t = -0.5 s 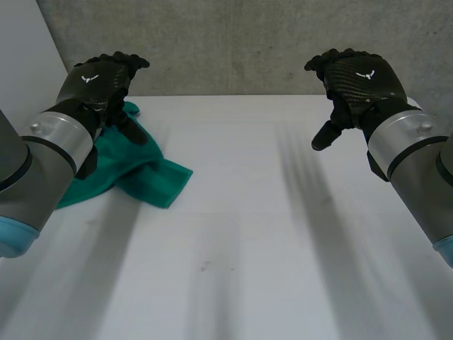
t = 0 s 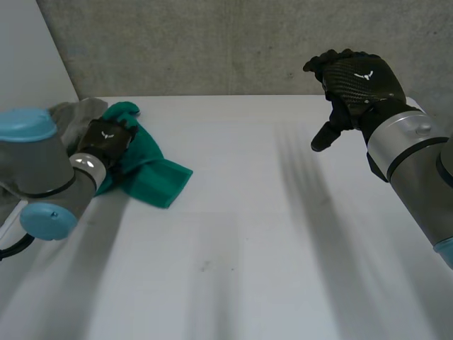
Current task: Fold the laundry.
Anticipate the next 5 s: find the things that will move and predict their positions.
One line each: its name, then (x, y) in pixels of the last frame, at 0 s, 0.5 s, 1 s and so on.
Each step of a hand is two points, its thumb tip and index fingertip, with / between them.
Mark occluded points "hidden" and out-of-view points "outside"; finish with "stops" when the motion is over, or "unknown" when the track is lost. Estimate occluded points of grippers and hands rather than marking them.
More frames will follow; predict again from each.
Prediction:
green towel: (127, 161) (175, 183) (223, 204) (250, 222) (250, 219) (282, 185) (279, 174) (275, 173) (271, 172) (272, 173) (286, 172)
left robot hand: (119, 177)/(136, 130) (161, 184)/(183, 125) (203, 191)/(231, 120) (192, 183)/(217, 113) (166, 179)/(190, 131) (164, 176)/(188, 127) (167, 173)/(190, 126) (163, 178)/(188, 133) (162, 180)/(187, 134) (162, 183)/(187, 137) (171, 187)/(195, 144)
right robot hand: (315, 147)/(305, 69) (321, 144)/(311, 66) (326, 141)/(317, 63) (329, 148)/(313, 73) (307, 257)/(275, 192) (352, 181)/(338, 154) (358, 164)/(337, 108) (325, 222)/(311, 169) (319, 199)/(310, 167) (319, 174)/(310, 157) (321, 153)/(310, 138)

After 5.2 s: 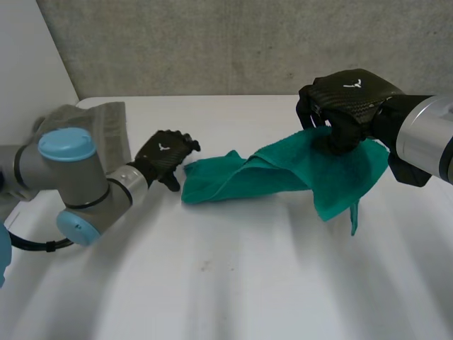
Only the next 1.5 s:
green towel: (292, 172) (266, 174) (239, 176) (223, 178)
left robot hand: (176, 188)/(198, 148) (163, 164)/(180, 131) (150, 139)/(162, 114) (142, 125)/(151, 103)
right robot hand: (322, 146)/(309, 130) (330, 179)/(306, 154) (337, 211)/(302, 178) (342, 231)/(300, 193)

